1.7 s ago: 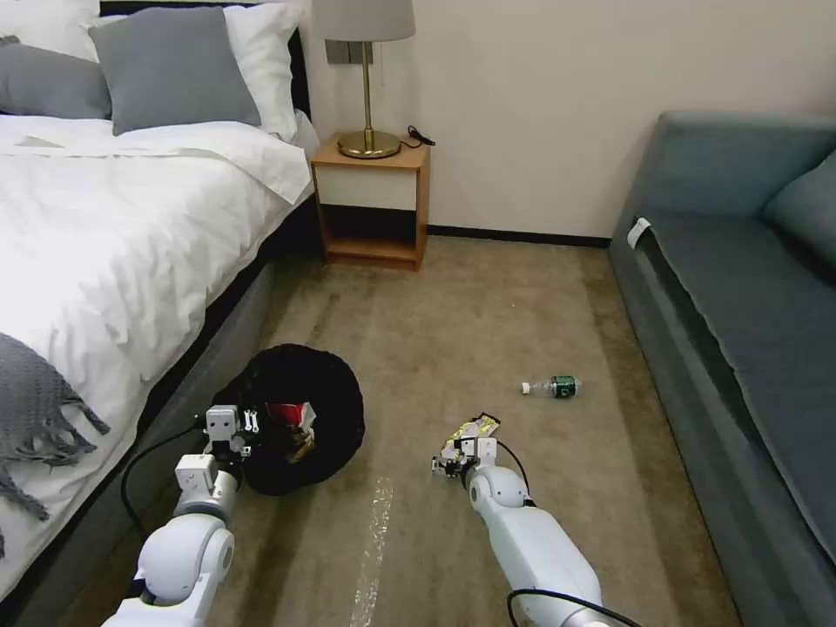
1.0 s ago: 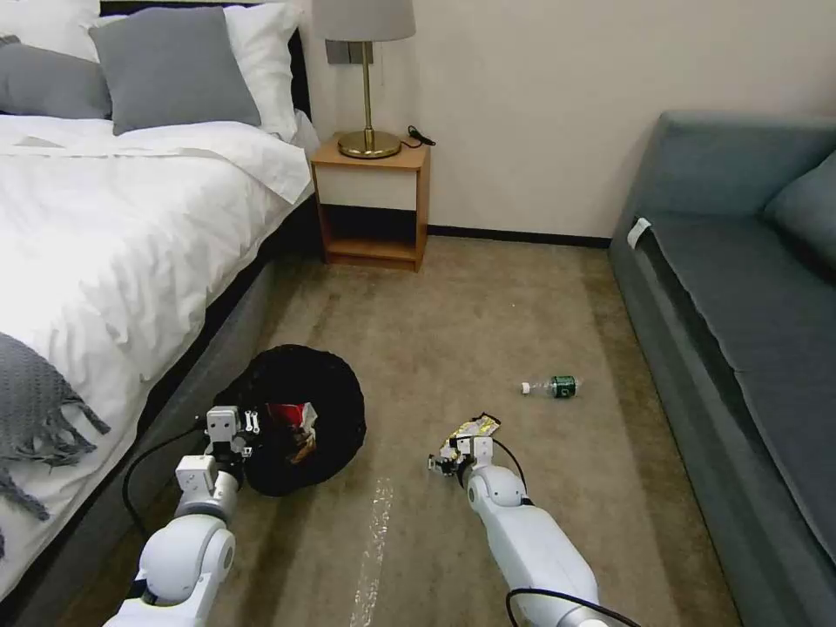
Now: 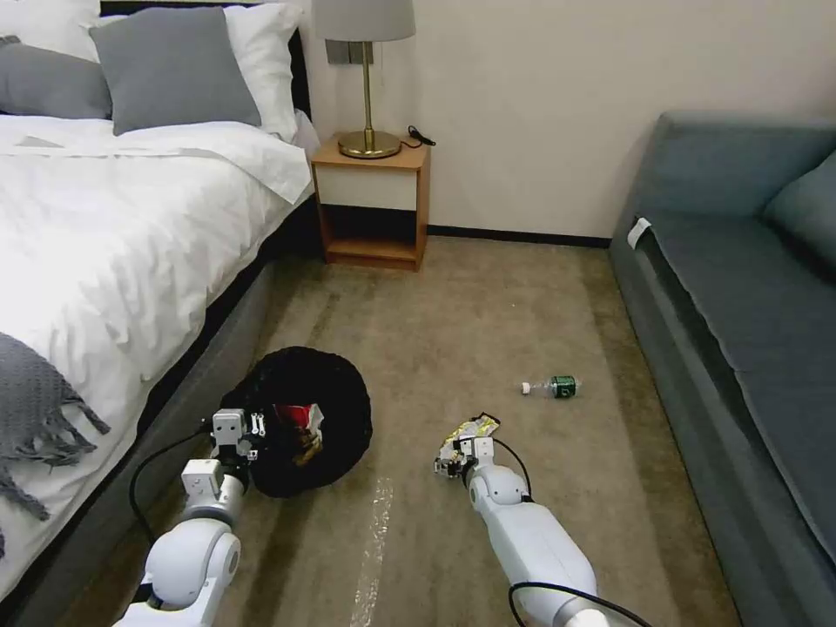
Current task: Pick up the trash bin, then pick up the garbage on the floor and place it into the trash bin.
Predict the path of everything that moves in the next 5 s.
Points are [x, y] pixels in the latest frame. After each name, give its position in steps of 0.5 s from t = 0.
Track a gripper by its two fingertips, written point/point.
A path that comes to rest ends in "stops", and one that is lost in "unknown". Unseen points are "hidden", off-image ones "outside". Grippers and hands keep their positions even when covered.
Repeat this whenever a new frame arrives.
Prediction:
trash bin with black liner: [299, 422] [301, 422] [302, 423] [304, 423] [308, 423] [312, 423] [317, 423] stops
yellow and silver snack wrapper: [470, 440] [471, 440] [471, 439] [472, 439] [475, 440] [478, 440] [487, 445] [494, 449] stops
robot's left gripper: [256, 399]/[259, 399] [256, 400]/[258, 400] [257, 401]/[260, 401] [259, 399]/[262, 399] [262, 399]/[265, 399] [269, 402]/[271, 402] [275, 400]/[277, 400] stops
robot's right gripper: [476, 460]/[439, 462] [474, 453]/[437, 461] [477, 444]/[443, 463] [482, 459]/[446, 470] [477, 467]/[448, 475] [495, 459]/[460, 477] [501, 461]/[464, 474] [505, 465]/[466, 473] [505, 444]/[465, 450] [518, 429]/[479, 432] [529, 428]/[491, 431]

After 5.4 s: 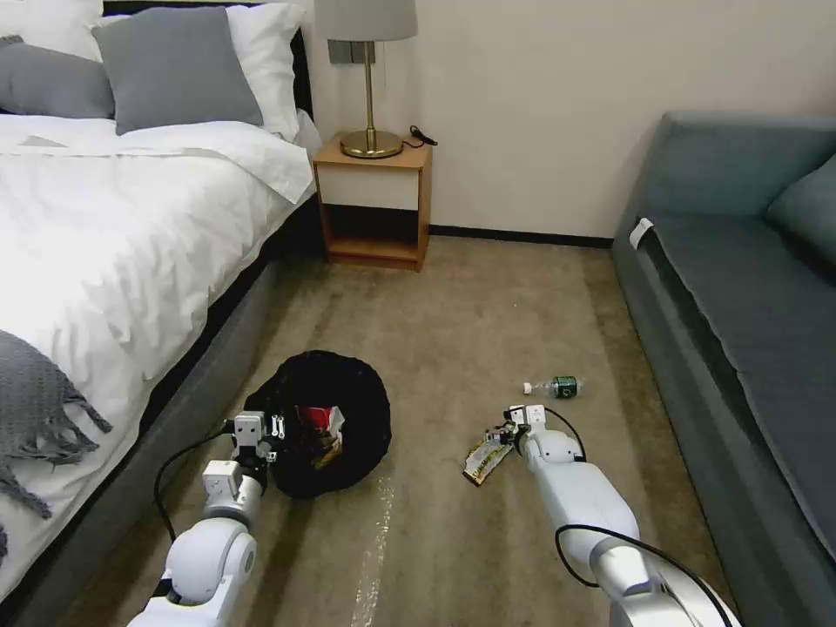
trash bin with black liner: [320, 425] [320, 426] [322, 425] [323, 425] [324, 423] [324, 422] [324, 420] [325, 420] [327, 421] [336, 418] [349, 415]
yellow and silver snack wrapper: [491, 453] [491, 455] [490, 454] [488, 453] [488, 452] [489, 450] [491, 449] [490, 441] [485, 423] [455, 405] [410, 390]
robot's left gripper: [277, 401]/[280, 401] [279, 401]/[281, 402] [280, 401]/[282, 401] [283, 401]/[286, 401] [283, 401]/[286, 401] [283, 401]/[285, 401] [282, 398]/[284, 398] [283, 398]/[285, 398] [285, 398]/[288, 398] [292, 397]/[295, 397] [309, 392]/[311, 393]
robot's right gripper: [527, 431]/[490, 434] [524, 436]/[487, 441] [523, 439]/[486, 445] [521, 443]/[488, 451] [510, 445]/[496, 449] [505, 450]/[505, 450] [504, 443]/[504, 443] [501, 435]/[501, 435] [497, 413]/[497, 413] [467, 392]/[467, 392] [422, 373]/[422, 373]

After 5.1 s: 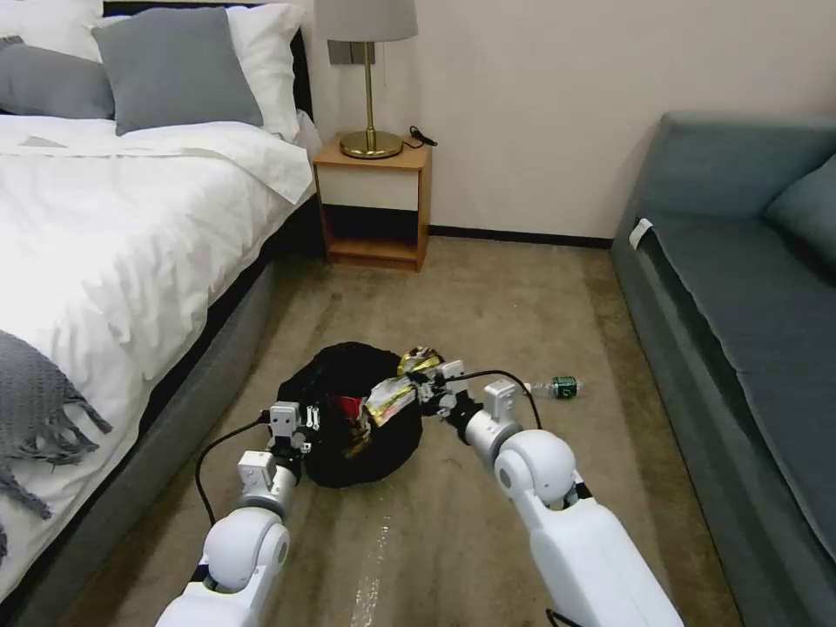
trash bin with black liner: [351, 414] [363, 417] [368, 420] [366, 422] [360, 419] [356, 415] [354, 416] [354, 418] stops
yellow and silver snack wrapper: [401, 387] [379, 409] [374, 421] [372, 420] [366, 416] [366, 421] [367, 429] [366, 431] stops
clear plastic bottle with green label: [554, 388] [554, 388] [554, 388] [554, 388] [554, 388] [554, 388] [554, 388] [554, 388] [554, 388] [555, 394] [557, 405]
robot's left gripper: [313, 391]/[315, 391] [325, 393]/[327, 393] [329, 396]/[332, 397] [329, 399]/[331, 399] [320, 394]/[322, 394] [311, 391]/[314, 391] [313, 393]/[316, 394] [313, 395]/[316, 395] [314, 399]/[317, 399] stops
robot's right gripper: [411, 377]/[411, 377] [388, 401]/[388, 401] [383, 416]/[382, 417] [389, 415]/[364, 425] [408, 413]/[362, 429] [457, 396]/[412, 402] [519, 402]/[475, 399] [554, 418]/[510, 411] [572, 420]/[529, 410] stops

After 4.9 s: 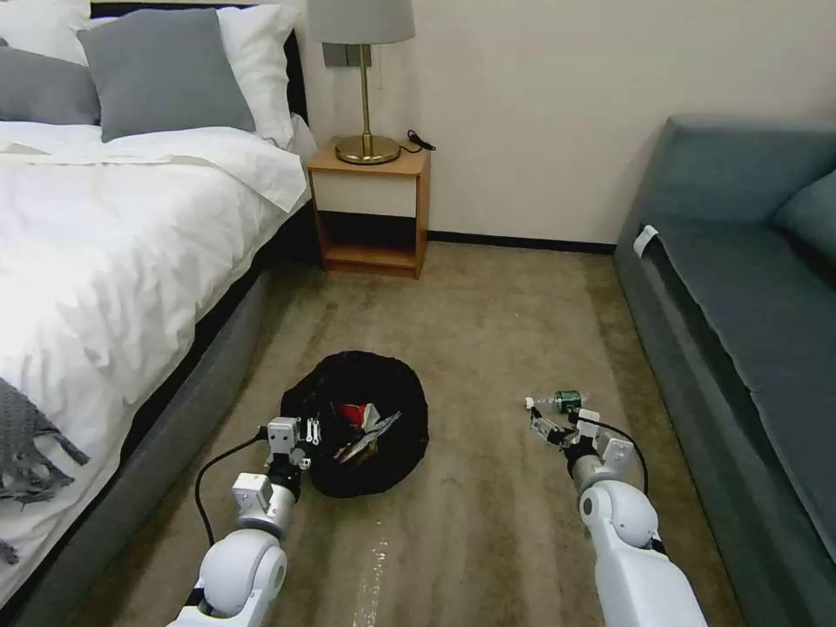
trash bin with black liner: [357, 423] [357, 426] [358, 427] [354, 428] [353, 427] [351, 428] [351, 426] [343, 424] [338, 427] stops
yellow and silver snack wrapper: [368, 436] [370, 439] [371, 440] [367, 440] [365, 440] [364, 440] [364, 438] [356, 437] [351, 440] stops
clear plastic bottle with green label: [556, 402] [562, 415] [555, 431] [539, 450] [526, 469] [531, 487] [538, 517] stops
robot's left gripper: [315, 402]/[317, 402] [315, 404]/[318, 404] [315, 405]/[318, 405] [313, 405]/[315, 405] [311, 405]/[314, 405] [311, 407]/[313, 407] [312, 406]/[315, 406] [304, 401]/[306, 401] [297, 405]/[299, 405] stops
robot's right gripper: [577, 423]/[534, 411] [576, 425]/[533, 413] [575, 428]/[532, 417] [571, 433]/[528, 421] [557, 440]/[514, 431] [556, 441]/[513, 432] [559, 447]/[516, 439] [552, 448]/[510, 457] [547, 471]/[512, 497] [556, 498]/[526, 532] [558, 497]/[532, 534]

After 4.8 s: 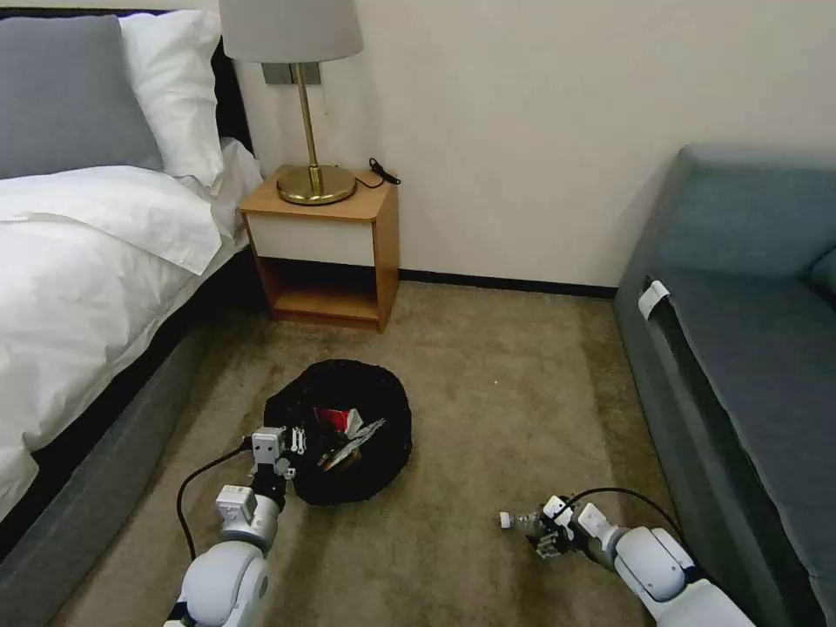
clear plastic bottle with green label: [539, 522] [539, 521] [536, 519] [535, 471] [525, 429] [478, 414] [432, 398] [394, 414] [380, 432] [373, 433] [344, 432]
robot's right gripper: [558, 501]/[531, 537] [553, 501]/[531, 533] [545, 512]/[534, 525] [544, 491]/[537, 499] [533, 413]/[524, 417] [484, 371]/[475, 373] [417, 385]/[408, 388] [383, 420]/[373, 424] [385, 437]/[370, 443] [399, 428]/[362, 444] [436, 398]/[394, 410]

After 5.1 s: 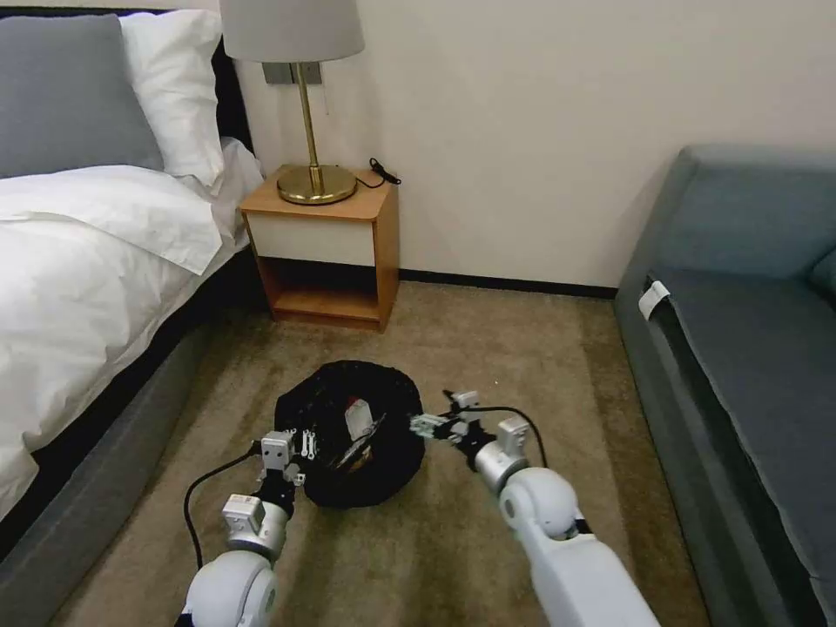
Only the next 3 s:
trash bin with black liner: [350, 434] [345, 415] [332, 406] [326, 414] stops
yellow and silver snack wrapper: [358, 444] [354, 426] [349, 415] [343, 420] stops
clear plastic bottle with green label: [337, 432] [325, 421] [323, 417] [323, 424] stops
robot's left gripper: [310, 410]/[313, 411] [292, 400]/[294, 399] [277, 402]/[279, 401] [276, 417]/[278, 414] [263, 426]/[282, 400] [238, 426]/[277, 399] [239, 397]/[298, 399]
robot's right gripper: [452, 393]/[410, 403] [535, 407]/[493, 406] [543, 415]/[501, 411] [543, 418]/[501, 415] [541, 423]/[499, 420] [537, 426]/[494, 422] [538, 432]/[494, 427]

